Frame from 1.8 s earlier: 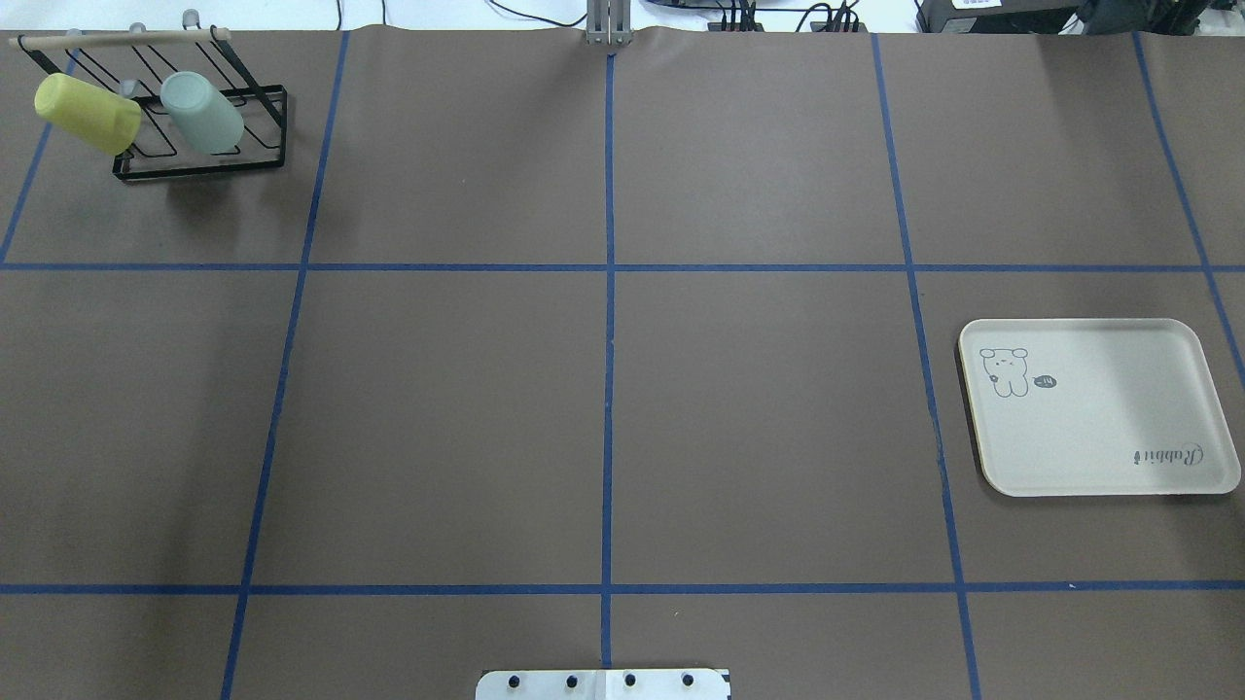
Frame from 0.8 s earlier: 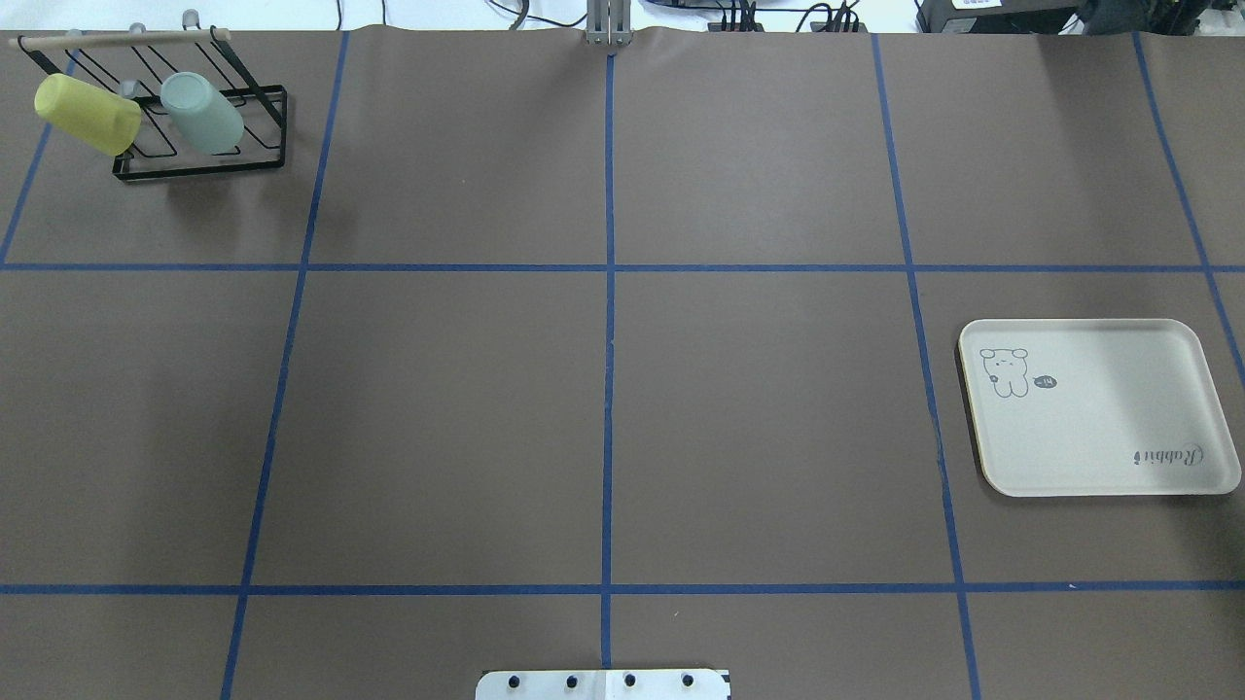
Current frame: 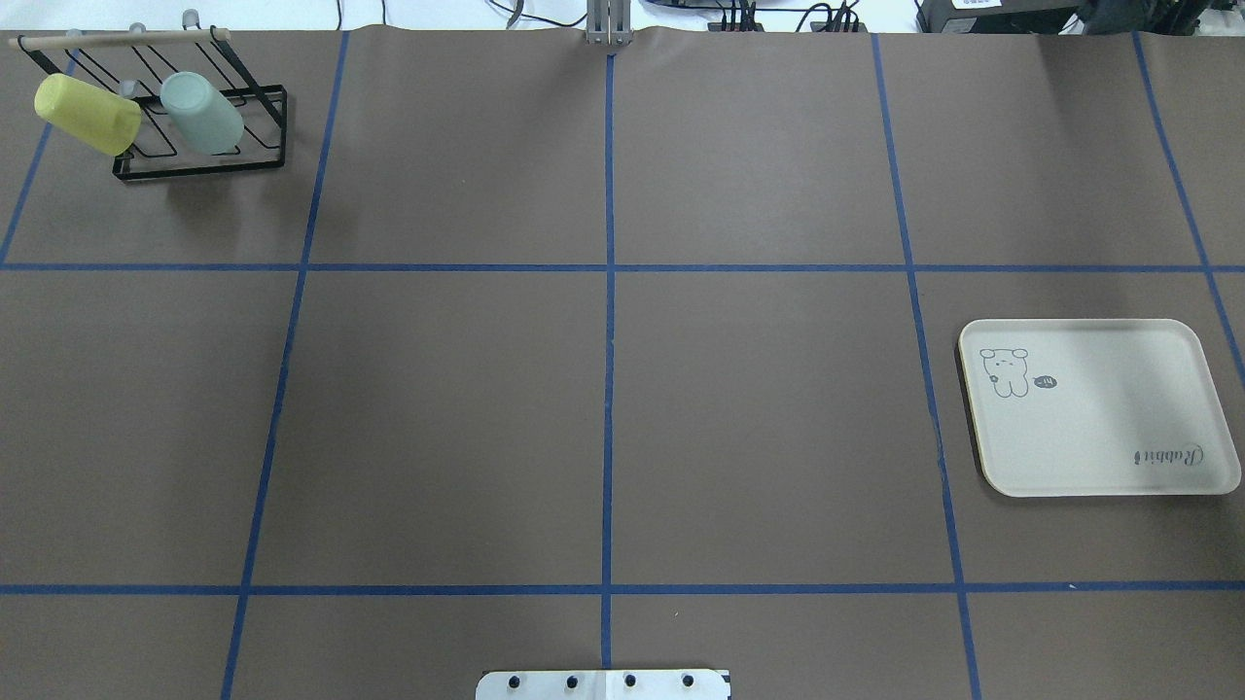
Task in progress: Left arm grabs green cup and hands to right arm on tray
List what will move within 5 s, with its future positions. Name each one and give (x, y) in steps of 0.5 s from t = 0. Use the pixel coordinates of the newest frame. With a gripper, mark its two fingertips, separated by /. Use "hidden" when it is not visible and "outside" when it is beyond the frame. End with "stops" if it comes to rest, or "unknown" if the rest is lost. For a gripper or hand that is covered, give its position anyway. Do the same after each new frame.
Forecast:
pale green cup: (200, 113) (200, 113) (200, 113) (200, 113) (200, 113) (200, 113) (203, 113) (205, 113) (200, 107) (196, 92) (175, 63)
robot's left gripper: outside (57, 17)/(129, 38) (127, 45)/(200, 66) (146, 64)/(221, 88) (154, 69)/(228, 93) (165, 72)/(237, 96) (164, 80)/(237, 104) (161, 86)/(232, 109) (168, 90)/(219, 107) (162, 71)/(215, 90) (115, 33)/(172, 52)
robot's right gripper: outside (1145, 164)/(1215, 131) (1113, 159)/(1182, 129) stops

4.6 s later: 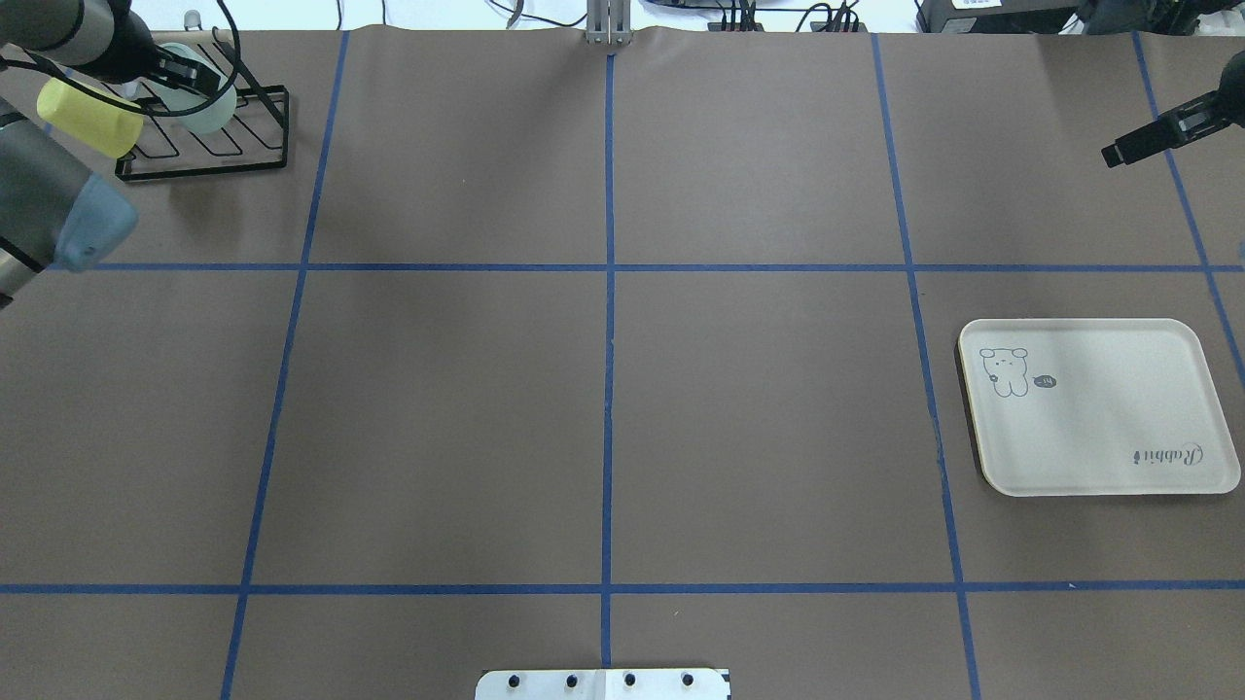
pale green cup: (194, 87) (168, 54) (181, 30) (288, 42) (387, 64) (469, 86) (532, 100) (556, 105) (583, 147) (604, 183) (611, 196)
robot's left gripper: (154, 64)/(207, 83) (104, 20)/(163, 39) outside/(186, 6) (257, 36)/(312, 25) (369, 76)/(422, 50) (453, 100)/(506, 58) (490, 114)/(538, 55) (513, 127)/(553, 54) (541, 170)/(580, 96) (563, 211)/(605, 143) (566, 217)/(608, 150)
robot's right gripper: (1110, 157)/(1180, 126) (1109, 155)/(1178, 124) (1015, 130)/(1087, 113) (898, 101)/(967, 100) (819, 94)/(875, 107) (784, 79)/(818, 106) (775, 56)/(774, 111) (782, 56)/(728, 139) (763, 73)/(690, 168) (751, 85)/(680, 179) (730, 91)/(674, 171)

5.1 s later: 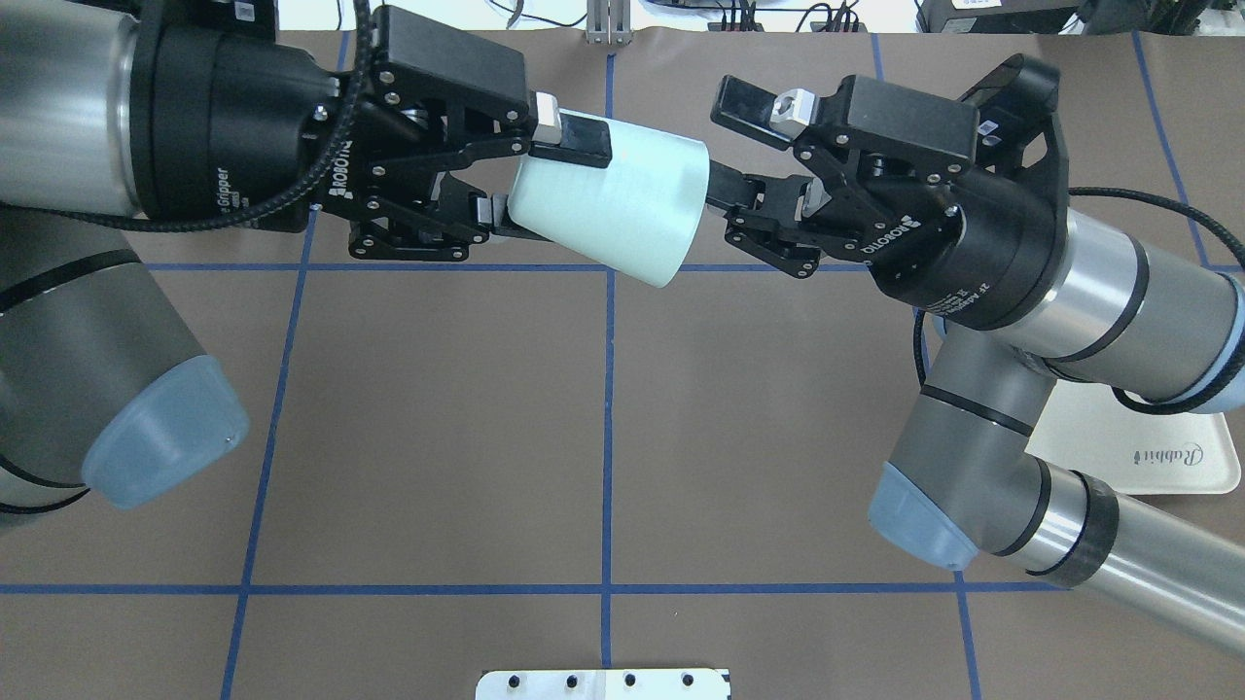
pale green cup: (611, 196) (611, 196) (610, 196) (609, 196) (609, 196) (609, 195) (612, 187) (620, 181) (658, 163) (709, 144) (829, 159)
robot's left gripper: (566, 217)/(608, 151) (567, 216)/(609, 151) (567, 215)/(609, 151) (565, 216)/(608, 152) (565, 216)/(607, 152) (565, 215)/(607, 151) (565, 213)/(609, 147) (542, 208)/(602, 124) (539, 194)/(596, 109) (528, 193)/(585, 121) (451, 196)/(517, 160)
robot's right gripper: (724, 95)/(674, 168) (706, 112)/(675, 160) (696, 114)/(668, 163) (681, 115)/(659, 162) (672, 114)/(653, 159) (667, 126)/(653, 164) (654, 141)/(652, 146) (663, 142)/(661, 146) (689, 122)/(688, 126) (723, 112)/(724, 115) (821, 122)/(823, 124)

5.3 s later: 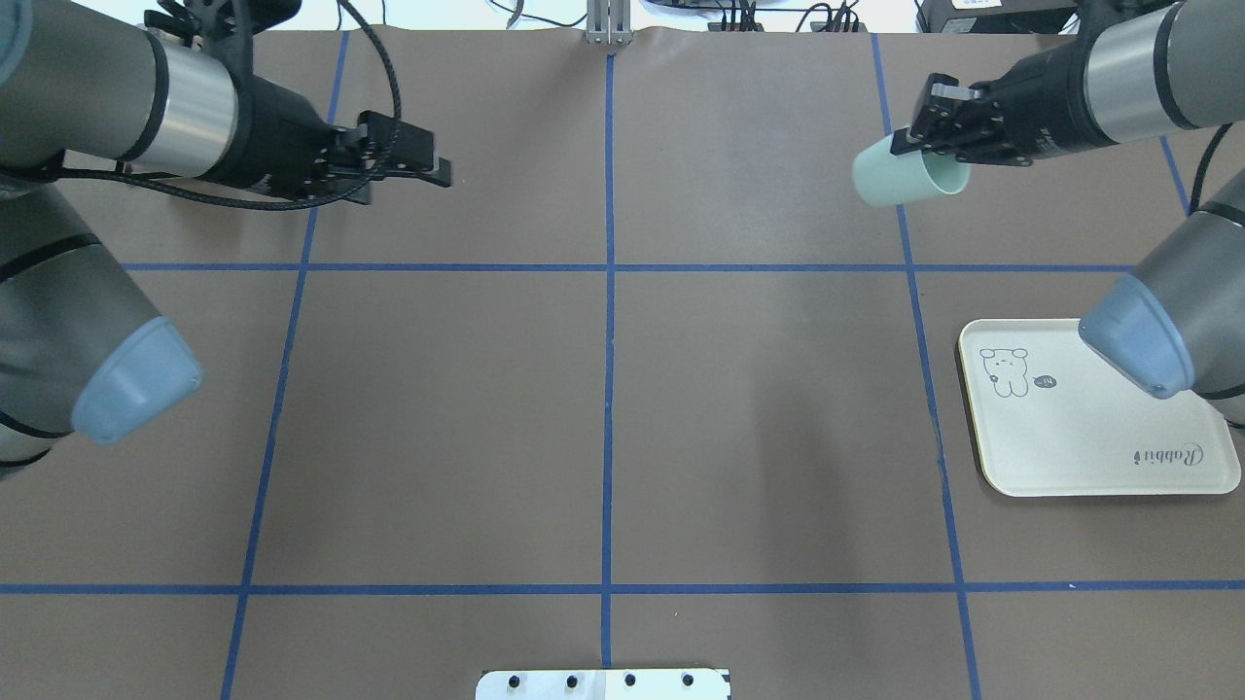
pale green cup: (910, 169) (1001, 211) (1092, 252) (1166, 294) (1202, 338) (1190, 355) (1119, 367) (1095, 374) stops
robot's left gripper: (371, 188)/(444, 173) (167, 196)/(241, 214) outside/(47, 227) outside outside outside stops
robot's right gripper: (894, 145)/(897, 147) (979, 190)/(983, 191) (1071, 243)/(1074, 243) (1141, 297)/(1145, 296) (1185, 343)/(1188, 343) (1171, 358)/(1174, 358) (1091, 366)/(1094, 365) (1072, 375)/(1082, 373) (1042, 376)/(1113, 364) (1075, 356)/(1149, 341) (1230, 322)/outside

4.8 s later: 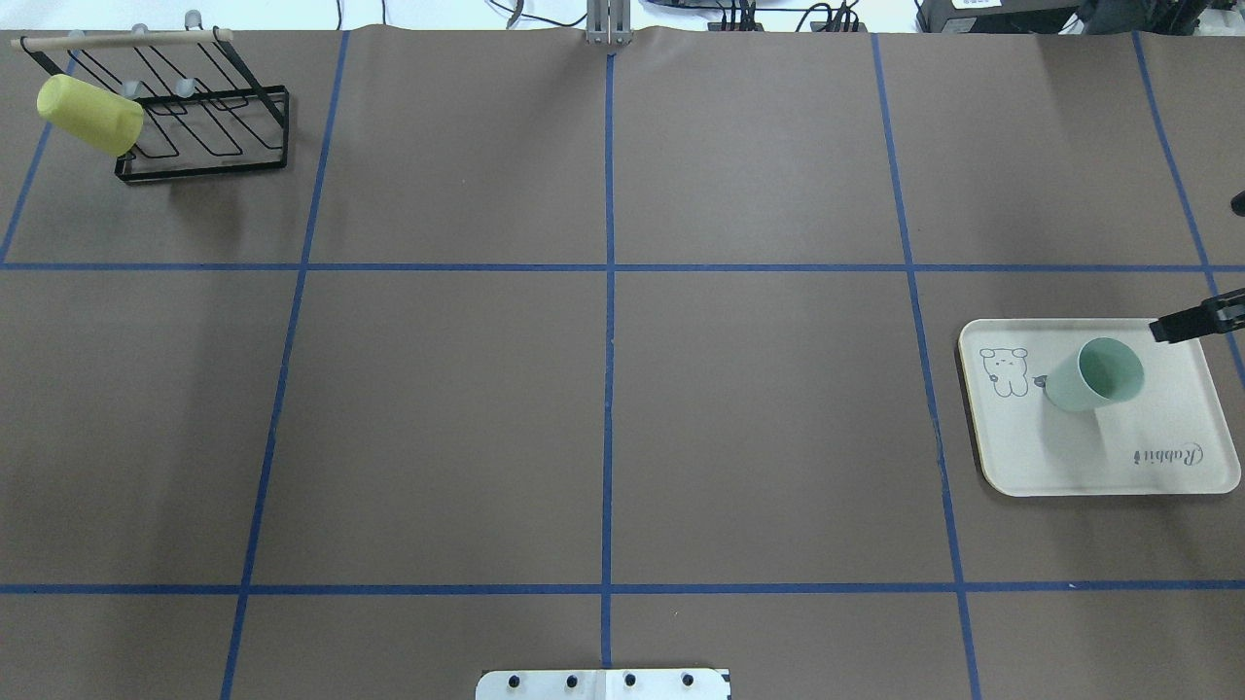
robot's right gripper: (1153, 333)/(1228, 311) outside outside outside outside stops

